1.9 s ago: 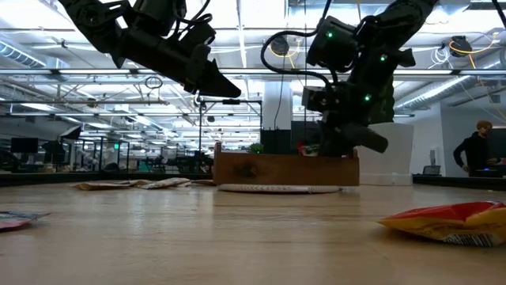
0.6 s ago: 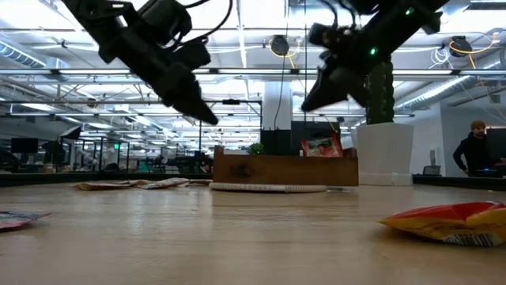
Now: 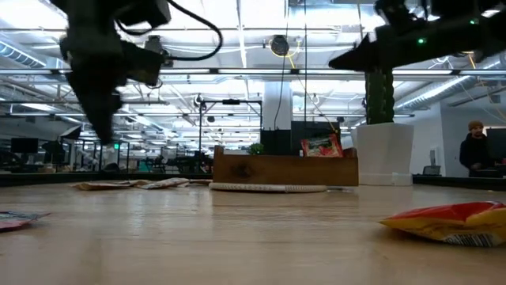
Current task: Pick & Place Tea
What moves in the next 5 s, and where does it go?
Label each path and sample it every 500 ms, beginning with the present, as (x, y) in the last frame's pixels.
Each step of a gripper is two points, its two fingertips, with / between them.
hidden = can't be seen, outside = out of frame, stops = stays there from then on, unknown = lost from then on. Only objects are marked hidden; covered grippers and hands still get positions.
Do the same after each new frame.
red tea packet: (13, 219) (13, 219) (9, 218) (2, 218) hidden (6, 207) (15, 206) (19, 206) (21, 204) (54, 194) (169, 134)
robot's left gripper: (104, 147)/(101, 136) outside outside outside outside outside outside/(33, 213) outside outside (2, 210)/(10, 208) (162, 146)/(165, 145)
robot's right gripper: (330, 65)/(335, 66) (352, 62)/(357, 64) (351, 74)/(356, 73) (351, 75)/(356, 75) (351, 76)/(356, 75) (351, 77)/(356, 76) (351, 78)/(356, 78) (351, 78)/(356, 77) (351, 78)/(356, 77) (351, 77)/(356, 78) (351, 62)/(352, 69)

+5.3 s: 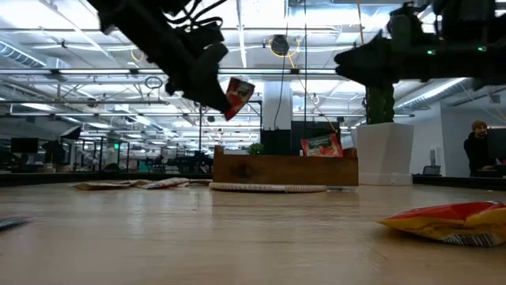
red tea packet: (238, 98) (247, 87) (253, 78) (276, 95) (298, 113) (318, 128) (325, 137) (325, 132) (326, 134) (327, 149) (324, 150)
robot's left gripper: (230, 110)/(232, 110) (242, 98)/(244, 98) (247, 89)/(249, 89) (250, 88)/(251, 88) (246, 91)/(254, 89) (247, 94)/(256, 91) (245, 98)/(254, 95) (245, 98)/(254, 95) (244, 100)/(253, 97) stops
robot's right gripper: (333, 61)/(334, 72) (268, 58)/(275, 68) (259, 69)/(264, 80) (261, 73)/(262, 75) (282, 77)/(282, 77) (328, 131)/(328, 131) (337, 141)/(337, 141) (340, 136)/(340, 136) (337, 136)/(337, 136) (334, 150)/(334, 150) (334, 153)/(335, 153)

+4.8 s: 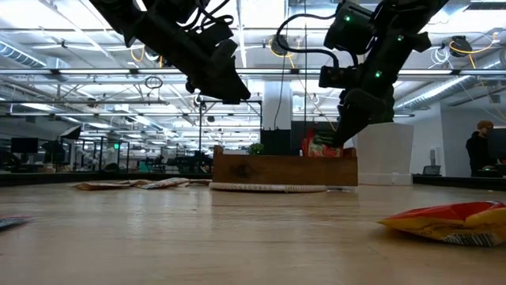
robot's left gripper: (243, 101)/(252, 98) (242, 102)/(251, 100) (241, 104)/(250, 102) (240, 105)/(249, 102) (240, 105)/(249, 103) (240, 105)/(249, 102) (240, 105)/(249, 102) (240, 106)/(248, 104) (169, 145)/(158, 145) outside outside
robot's right gripper: (334, 152)/(334, 152) (331, 147)/(333, 144) (315, 129)/(317, 127) (316, 135)/(316, 135) (326, 157)/(326, 157) (330, 174)/(330, 174) (329, 169)/(329, 169) (317, 140)/(317, 140) (312, 62)/(311, 66) (312, 56)/(314, 60) (328, 33)/(328, 42)

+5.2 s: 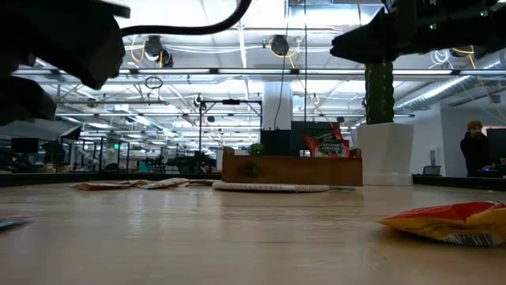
red tea packet: (3, 223) (4, 222) (13, 206) (206, 104) (292, 90) (313, 87) (313, 94) (314, 95) (322, 117) (331, 135) (335, 140)
robot's left gripper: outside outside outside (224, 89)/(224, 90) (306, 97)/(306, 97) (313, 94)/(314, 94) (318, 99)/(318, 100) (317, 99)/(321, 101) (299, 78)/(302, 80) (280, 95)/(284, 97) (280, 96)/(283, 97)
robot's right gripper: (333, 45)/(332, 53) (346, 42)/(345, 53) (346, 43)/(345, 53) (346, 42)/(345, 56) (336, 76)/(339, 85) (326, 82)/(328, 94) (322, 91)/(325, 99) (325, 94)/(325, 94) (337, 113)/(337, 113) (344, 133)/(344, 133) (348, 141)/(348, 141)

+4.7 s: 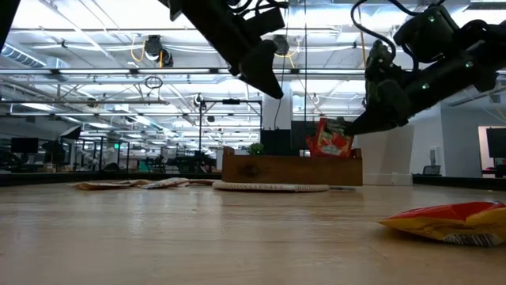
red tea packet: (334, 139) (335, 140) (336, 144) (334, 152) stops
robot's left gripper: (280, 96)/(283, 97) (280, 96)/(283, 97) (280, 96)/(283, 97) (279, 97)/(282, 99) (278, 99)/(281, 100) (275, 102)/(278, 103) (265, 98)/(267, 99) (260, 88)/(263, 88) (250, 98)/(252, 98) (257, 97)/(255, 93) (260, 75)/(258, 70)
robot's right gripper: (346, 137)/(346, 137) (348, 138)/(348, 138) (347, 145)/(347, 145) (341, 150)/(341, 150) (338, 145)/(340, 144) (327, 119)/(331, 119) (328, 147)/(328, 147) (329, 154)/(329, 154) (389, 101)/(388, 101) outside outside

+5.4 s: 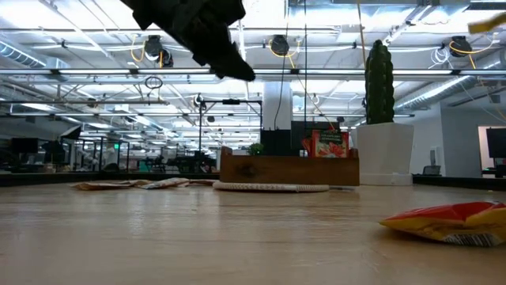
red tea packet: hidden hidden hidden hidden hidden hidden hidden (444, 195) (434, 194) (416, 194) (406, 193)
robot's right gripper: outside outside outside outside outside outside outside outside (399, 125)/(402, 134) (414, 199)/(417, 195) (406, 226)/(409, 226)

